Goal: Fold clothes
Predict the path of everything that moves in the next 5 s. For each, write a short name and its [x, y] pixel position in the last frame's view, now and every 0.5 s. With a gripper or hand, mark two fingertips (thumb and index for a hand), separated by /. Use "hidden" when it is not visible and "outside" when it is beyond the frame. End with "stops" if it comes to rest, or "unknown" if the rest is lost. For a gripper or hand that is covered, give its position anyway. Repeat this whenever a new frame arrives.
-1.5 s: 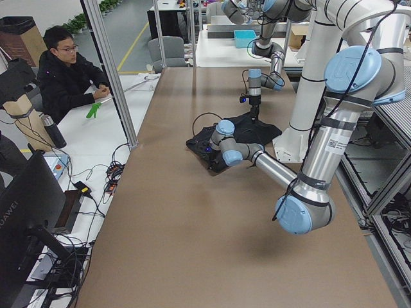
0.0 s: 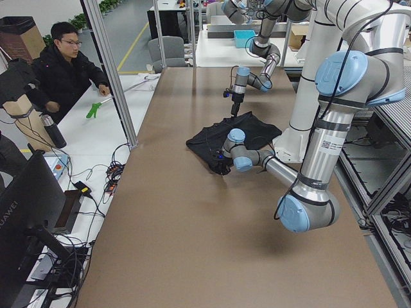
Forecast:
black garment: [231, 140] [231, 139] [221, 145] [211, 151] [207, 152] [203, 153] stops
left gripper: [222, 175]/[225, 173] [220, 172]/[223, 171] [196, 166]/[199, 166] [172, 162]/[175, 161] [167, 164]/[170, 162] [162, 165]/[164, 163] [159, 166]/[161, 164] stops
right gripper: [232, 119]/[235, 119] [232, 120]/[235, 119] [231, 119]/[233, 119] [229, 120]/[232, 120] [228, 128]/[231, 127] [227, 135]/[230, 134] [229, 140]/[232, 138] [236, 139]/[239, 138] [240, 139]/[245, 138] stops
hand on the left: [58, 105]/[58, 109] [51, 108]/[50, 114] [51, 107]/[49, 114] [53, 106]/[50, 113] [56, 109]/[54, 114] [59, 111]/[57, 116] [61, 113]/[60, 118] [62, 113]/[61, 118] [63, 111]/[63, 117] [63, 106]/[63, 112] [63, 101]/[64, 107]

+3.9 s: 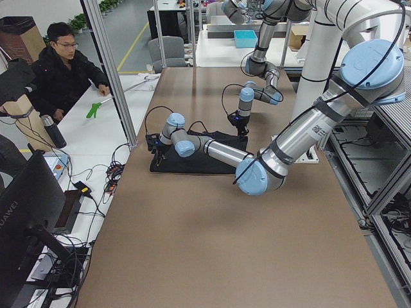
black garment: [200, 153] [200, 153] [200, 153] [200, 153] [210, 150] [215, 148] stops
smartphone: hidden hidden hidden [66, 99] [73, 94] [76, 91] [76, 91] [72, 97] [66, 107] hidden hidden
left gripper: [157, 166]/[159, 164] [157, 167]/[159, 165] [158, 168]/[160, 166] [159, 169]/[161, 167] [158, 171]/[163, 169] [158, 172]/[163, 170] [158, 173]/[164, 171] [159, 173]/[165, 171] stops
right gripper: [240, 139]/[245, 137] [241, 139]/[245, 138] [242, 140]/[245, 139] [243, 141]/[245, 140] [252, 132]/[254, 131] [253, 129]/[256, 128] [249, 130]/[251, 130] [248, 131]/[251, 131] [248, 132]/[253, 133] stops
hand on the left: [63, 113]/[62, 119] [63, 108]/[63, 113] [63, 103]/[64, 108] [64, 98]/[65, 103] [73, 93]/[75, 96] [77, 91]/[79, 93] [77, 91]/[79, 93] [72, 97]/[74, 100] [67, 107]/[67, 111] [65, 110]/[64, 115] [66, 110]/[65, 115]

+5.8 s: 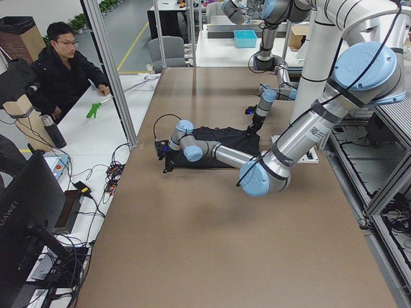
left gripper: [163, 173]/[170, 171] [163, 173]/[170, 171] [164, 172]/[170, 170] [168, 170]/[174, 168] [179, 166]/[184, 164] [189, 162]/[194, 160] [208, 162]/[212, 159] [240, 166]/[244, 164] [263, 168]/[266, 167] [262, 165]/[264, 164] [253, 151]/[254, 151]
right gripper: [247, 135]/[251, 136] [248, 134]/[251, 136] [248, 134]/[252, 135] [249, 133]/[252, 134] [249, 131]/[252, 132] [249, 129]/[252, 131] [249, 128]/[252, 129] [249, 127]/[252, 128] [249, 126]/[252, 127] [250, 125]/[252, 126] [242, 117]/[244, 118]
hand on the left: [60, 112]/[58, 118] [78, 103]/[78, 109] [95, 94]/[98, 99] [105, 89]/[110, 94] stops

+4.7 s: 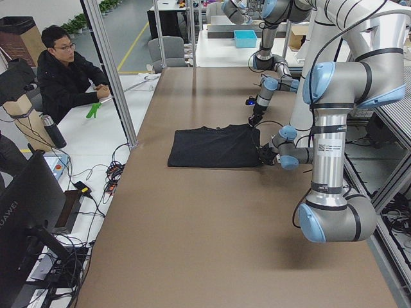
black garment: [215, 148] [212, 145] [200, 147] [194, 148] [190, 148] stops
left gripper: [262, 164]/[264, 163] [246, 146]/[248, 146] [209, 146]/[211, 146] [188, 149]/[191, 148] [176, 154]/[180, 152] [167, 157]/[170, 155] [176, 151]/[180, 149] [172, 151]/[177, 149] [165, 154]/[169, 153] [154, 160]/[159, 158] [136, 185]/[141, 184]
right gripper: [250, 125]/[252, 126] [238, 113]/[240, 114] [217, 112]/[220, 113] [201, 113]/[204, 114] [186, 115]/[190, 116] [173, 117]/[177, 118] [173, 116]/[177, 116] [174, 115]/[178, 114] [174, 114]/[178, 113] [175, 114]/[177, 112] [175, 107]/[177, 105]

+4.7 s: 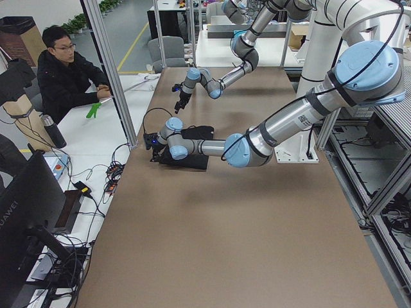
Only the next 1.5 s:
left gripper: [150, 162]/[156, 160] [129, 197]/[133, 196] [108, 232]/[111, 231] [106, 297]/[110, 298]
right gripper: [175, 114]/[177, 112] [175, 104]/[177, 102] [175, 94]/[177, 93] [182, 75]/[186, 74]

